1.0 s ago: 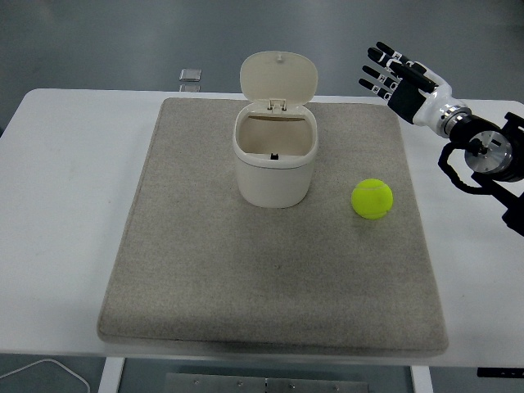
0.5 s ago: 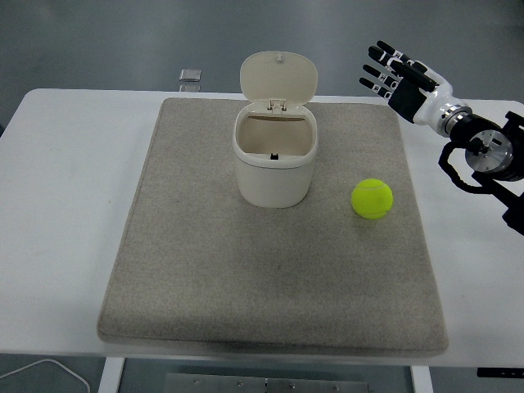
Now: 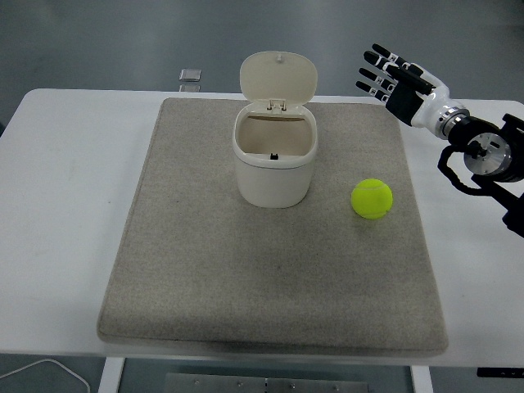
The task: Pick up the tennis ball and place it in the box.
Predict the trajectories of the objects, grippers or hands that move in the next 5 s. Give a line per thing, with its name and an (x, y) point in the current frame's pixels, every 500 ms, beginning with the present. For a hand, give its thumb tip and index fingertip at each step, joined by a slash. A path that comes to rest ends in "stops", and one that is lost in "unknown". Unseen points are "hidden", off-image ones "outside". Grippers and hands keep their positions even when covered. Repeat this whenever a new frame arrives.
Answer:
black and white robot hand: (365, 54)/(373, 46) (358, 53)/(368, 37) (351, 72)/(362, 45) (339, 104)/(347, 65) (351, 135)/(347, 87) (369, 160)/(352, 107) (375, 192)/(347, 140) (376, 216)/(344, 166) (379, 224)/(347, 178) (377, 225)/(351, 192) (374, 213)/(350, 181)

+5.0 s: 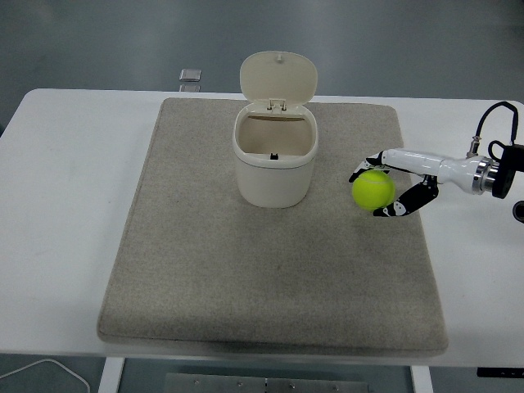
yellow tennis ball: (373, 191) (366, 153) (334, 128) (290, 120) (285, 119) (285, 122) (280, 140) (281, 153) stops
black and white robot hand: (373, 213)/(350, 181) (364, 178)/(340, 143) (332, 154)/(306, 116) (289, 147)/(262, 109) (283, 145)/(258, 107) (284, 147)/(259, 109) (285, 147)/(254, 100) (306, 136)/(279, 87) (343, 121)/(323, 74) (367, 79)/(370, 42) (391, 80)/(382, 47)

